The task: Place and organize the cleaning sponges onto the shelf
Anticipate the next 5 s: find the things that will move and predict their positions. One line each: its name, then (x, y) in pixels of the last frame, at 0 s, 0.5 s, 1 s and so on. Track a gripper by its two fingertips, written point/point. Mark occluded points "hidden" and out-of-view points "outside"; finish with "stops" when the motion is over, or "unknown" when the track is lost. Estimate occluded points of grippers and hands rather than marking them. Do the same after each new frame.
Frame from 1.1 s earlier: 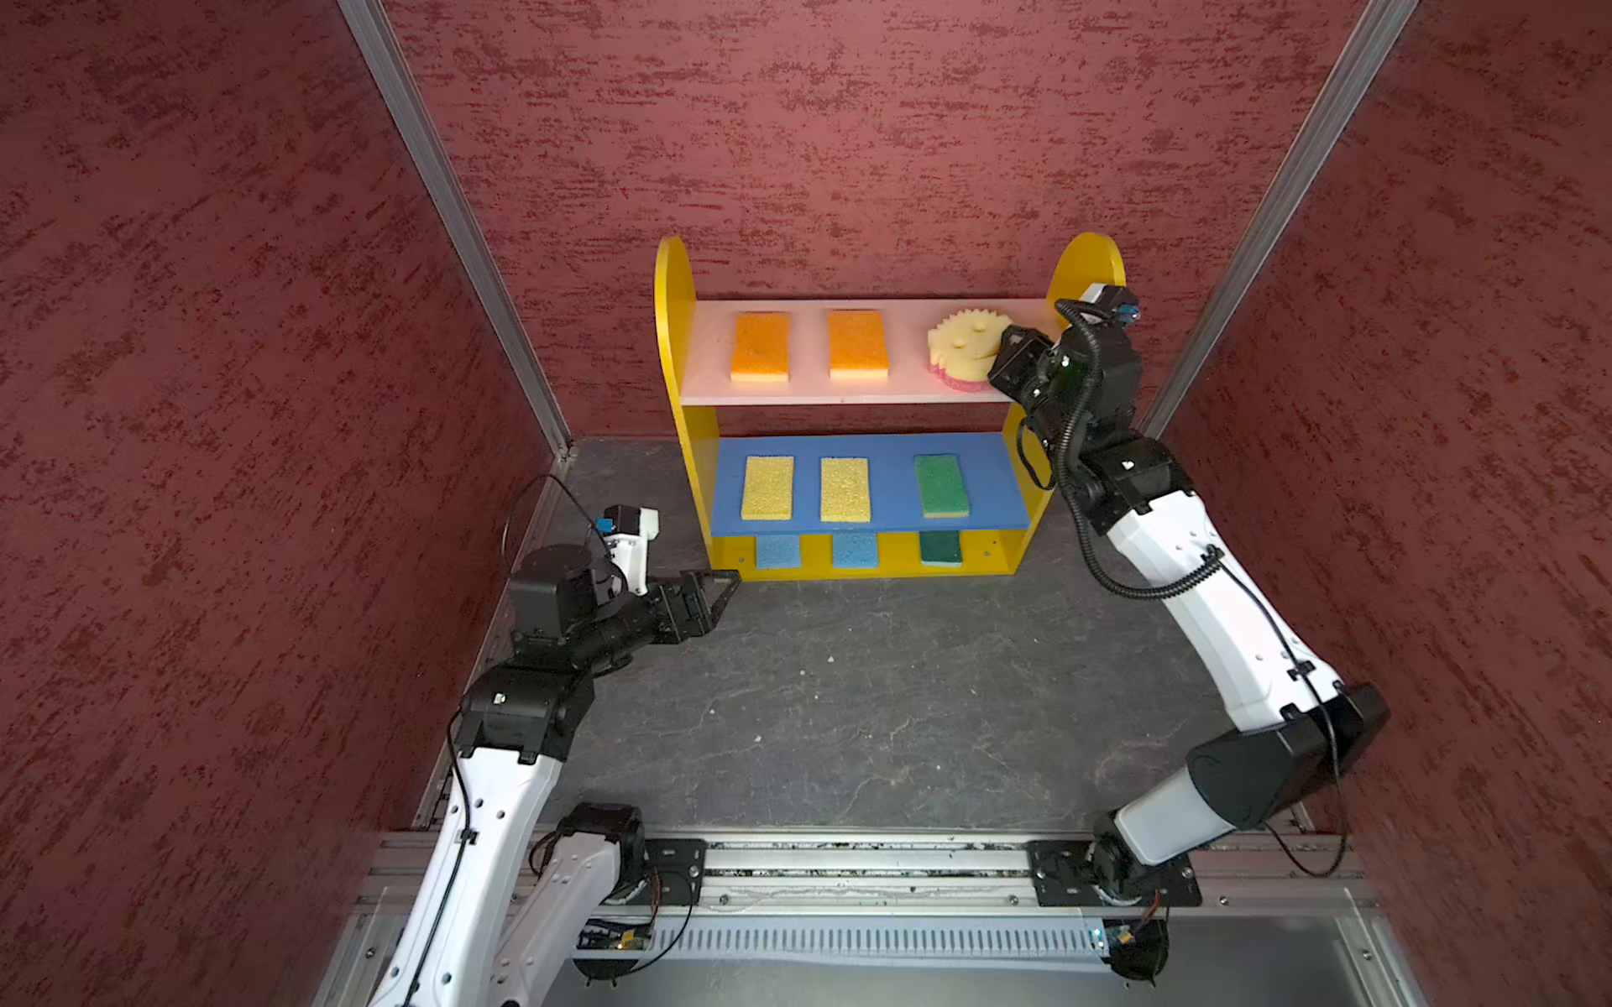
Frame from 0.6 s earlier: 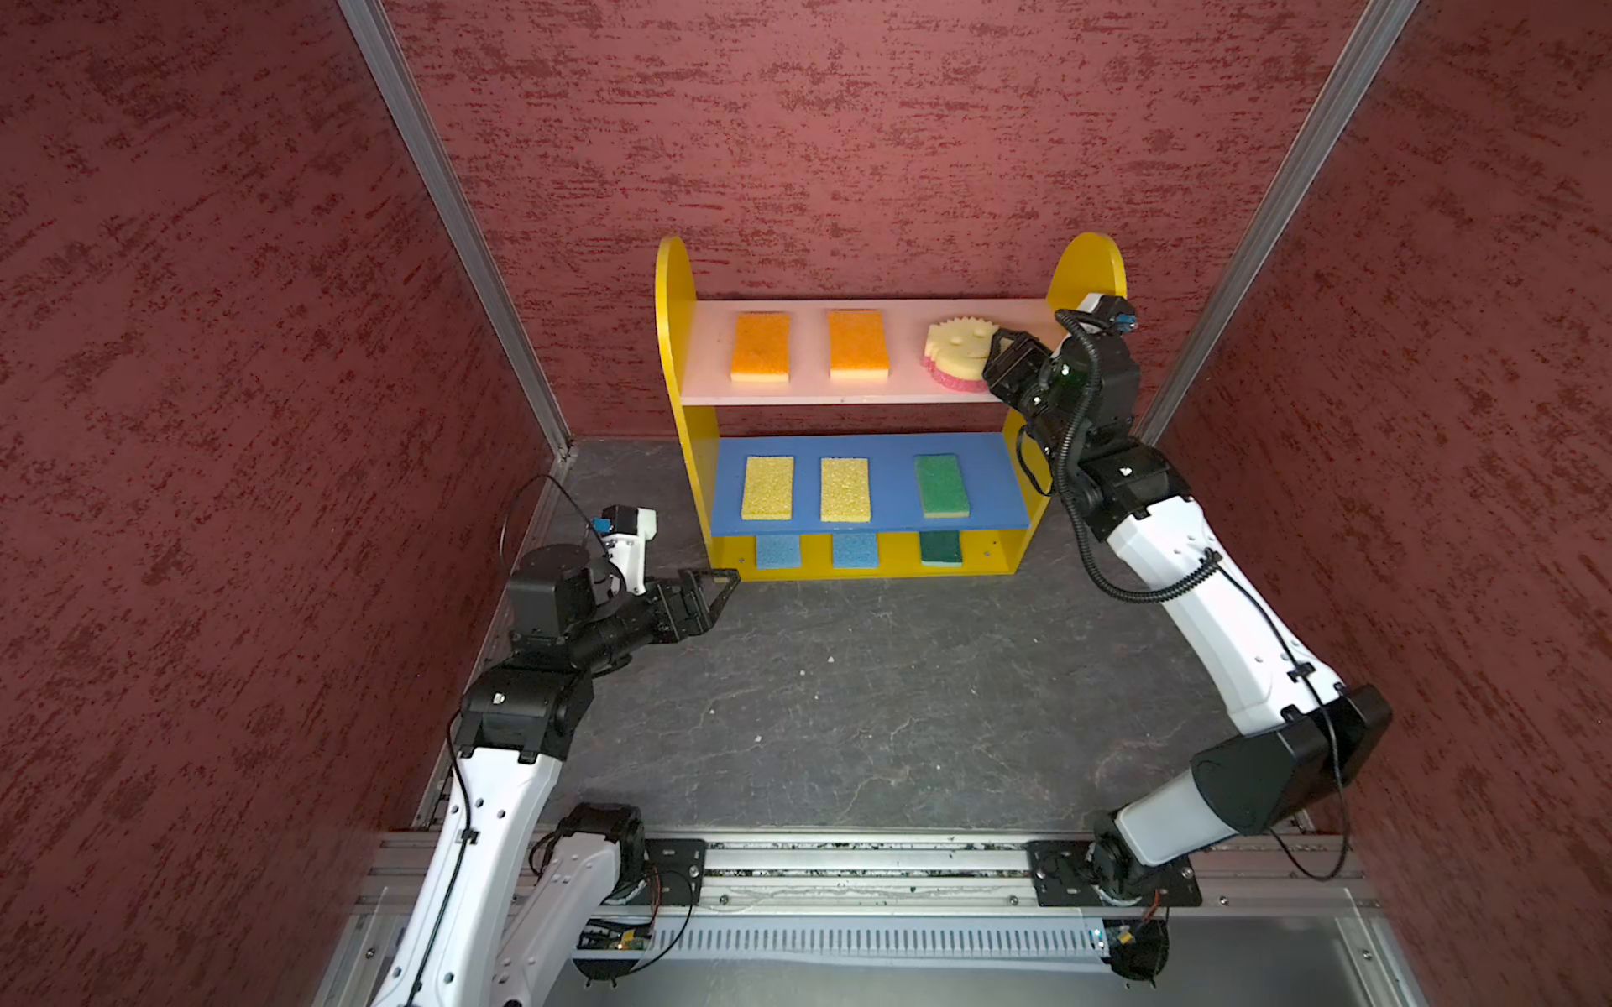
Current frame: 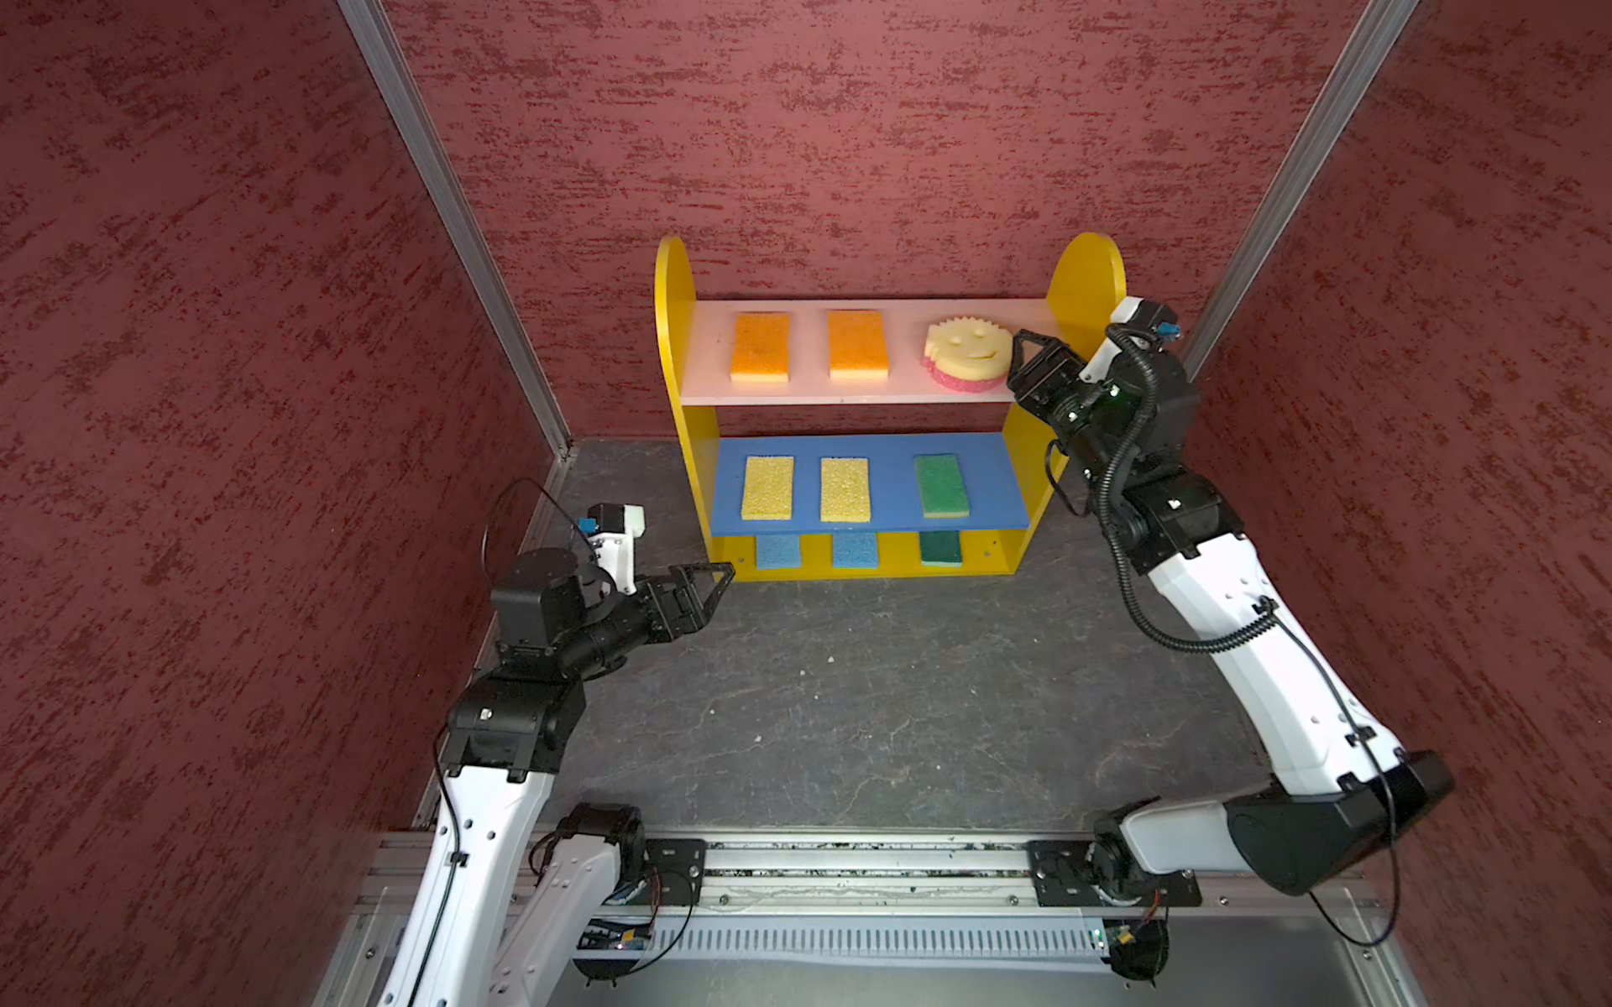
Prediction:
robot's left gripper: (688, 577)/(730, 569) (684, 557)/(724, 548) (688, 562)/(726, 549) (687, 562)/(726, 548) (679, 569)/(721, 555) (607, 559)/(666, 534) (592, 578)/(653, 555) (633, 564)/(697, 557) (619, 585)/(680, 573) (624, 560)/(682, 553) (627, 565)/(685, 560)
robot's right gripper: (1021, 335)/(1050, 357) (1024, 372)/(1027, 374) (992, 380)/(992, 380) (983, 375)/(983, 375) (1011, 388)/(1016, 391) (1052, 471)/(1114, 492) (1049, 535)/(1116, 553) (1030, 568)/(1096, 577) (1053, 564)/(1115, 579) (1074, 553)/(1135, 574) (1096, 566)/(1156, 593)

